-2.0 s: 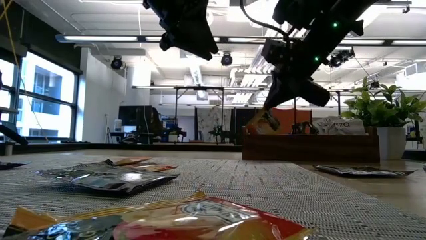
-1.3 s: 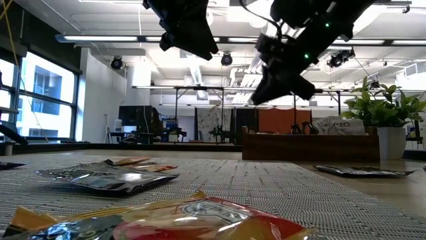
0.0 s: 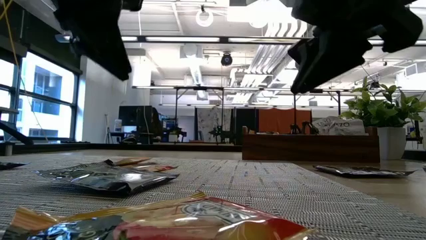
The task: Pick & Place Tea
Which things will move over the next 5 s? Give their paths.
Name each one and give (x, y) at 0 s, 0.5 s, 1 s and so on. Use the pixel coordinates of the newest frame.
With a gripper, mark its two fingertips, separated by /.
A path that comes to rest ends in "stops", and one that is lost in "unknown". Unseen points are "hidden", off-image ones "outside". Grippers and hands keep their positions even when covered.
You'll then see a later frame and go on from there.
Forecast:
white and orange Tazo tea packet: (126, 162) (126, 162) (125, 160) (144, 145) (185, 123) (210, 113) (235, 103) (237, 103) (247, 99) (251, 96) (252, 93)
yellow and red mango tea packet: (166, 223) (166, 223) (167, 223) (186, 220) (213, 216) stops
silver foil tea packet: (109, 177) (109, 177) (109, 178) (122, 177) (140, 175) stops
robot's left gripper: (127, 80)/(129, 74) (114, 130)/(117, 126) (120, 166)/(122, 169) (134, 169)/(134, 170) (212, 85)/(212, 85) (219, 82)/(219, 82) (220, 84)/(220, 84) (219, 85)/(219, 85) (223, 78)/(223, 78) (225, 82)/(225, 82) (225, 87)/(225, 87)
robot's right gripper: (299, 90)/(293, 91) (281, 79)/(278, 80) (278, 78)/(275, 79) (276, 77)/(274, 78) (267, 68)/(265, 68) (271, 69)/(263, 72) (244, 90)/(238, 95) (236, 95)/(230, 101) (239, 92)/(233, 99) (250, 81)/(243, 91) (251, 85)/(246, 91)

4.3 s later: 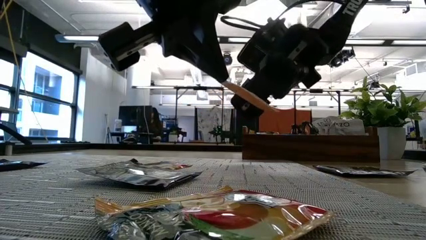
white and orange Tazo tea packet: (250, 97) (252, 94) (253, 91) (256, 101) (265, 107) (320, 93) (335, 108) (339, 123) (340, 124) (341, 125) (338, 122)
robot's left gripper: (224, 79)/(224, 79) (227, 86)/(227, 86) (224, 87)/(224, 87) (241, 75)/(241, 75) (236, 73)/(236, 73) (225, 67)/(225, 67) (207, 1)/(207, 1) outside stops
robot's right gripper: (245, 87)/(239, 95) (250, 85)/(244, 94) (250, 86)/(247, 90) (258, 94)/(256, 95) (253, 111)/(253, 111) (320, 79)/(320, 79) (332, 113)/(333, 113) (332, 124)/(333, 125) (317, 95)/(319, 97) (325, 108)/(326, 107) (326, 113)/(326, 113)

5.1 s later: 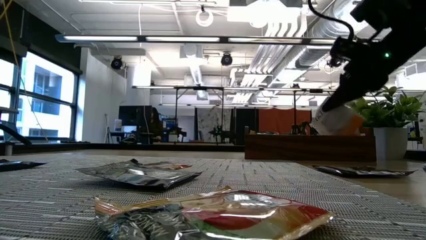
white and orange Tazo tea packet: (337, 121) (349, 124) (335, 123) (338, 127) stops
robot's left gripper: outside outside (200, 0)/(200, 0) (200, 1)/(200, 0) (200, 0)/(200, 0) (200, 0)/(200, 0) (200, 0)/(200, 0) (200, 1)/(200, 1) (190, 12)/(190, 12) (158, 4)/(158, 4) (163, 25)/(163, 25)
robot's right gripper: (323, 108)/(323, 108) (333, 111)/(333, 111) (323, 105)/(323, 105) (325, 115)/(326, 115) (315, 93)/(316, 93) (336, 123)/(336, 123) (332, 124)/(333, 124) (303, 63)/(303, 63) (306, 51)/(305, 51) (300, 58)/(300, 58) (306, 108)/(299, 110)

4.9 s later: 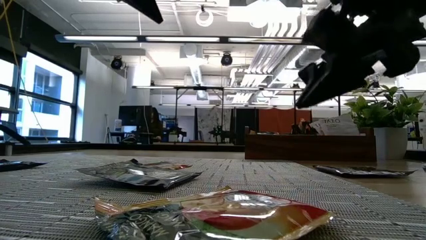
dark foil tea packet: (363, 171) (363, 171) (354, 169) (346, 167) (347, 169) (347, 169) (343, 167) (350, 148) (301, 86) (303, 112) (304, 127)
robot's left gripper: (163, 22)/(163, 22) (183, 52)/(183, 52) (189, 58)/(189, 58) stops
robot's right gripper: (303, 104)/(297, 105) (358, 126)/(345, 129) (370, 174)/(358, 171) (362, 175)/(361, 174) (349, 133)/(348, 133) (353, 137)/(344, 138) (371, 189)/(356, 183) (355, 139)/(352, 138) (309, 76)/(308, 75) (302, 104)/(302, 104) (302, 112)/(299, 111)

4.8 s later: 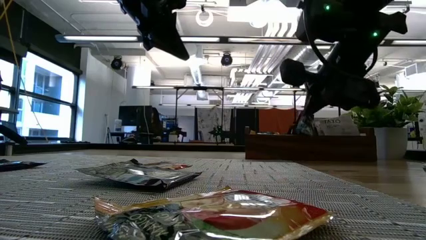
dark foil tea packet: (304, 127) (304, 128) (304, 129) (302, 129) (302, 129) (303, 133) stops
robot's right gripper: (306, 113)/(305, 113) (303, 113)/(296, 110) (303, 117)/(292, 112) (303, 128)/(301, 127) (297, 129)/(297, 129) (297, 135)/(296, 135) (280, 103)/(280, 103) (308, 84)/(306, 82) outside/(420, 146) outside outside

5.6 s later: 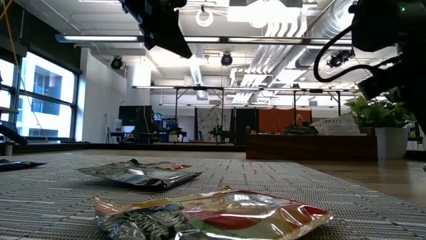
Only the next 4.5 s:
dark foil tea packet: (425, 169) (425, 169) (425, 169) (421, 169) (407, 169) (399, 169) (397, 169) (374, 156) (346, 139) (317, 123)
robot's right gripper: outside outside outside outside (389, 141)/(386, 141) (367, 143)/(353, 141) (383, 178)/(367, 173) (349, 155)/(348, 155) (302, 105)/(302, 105) (304, 116)/(304, 116)

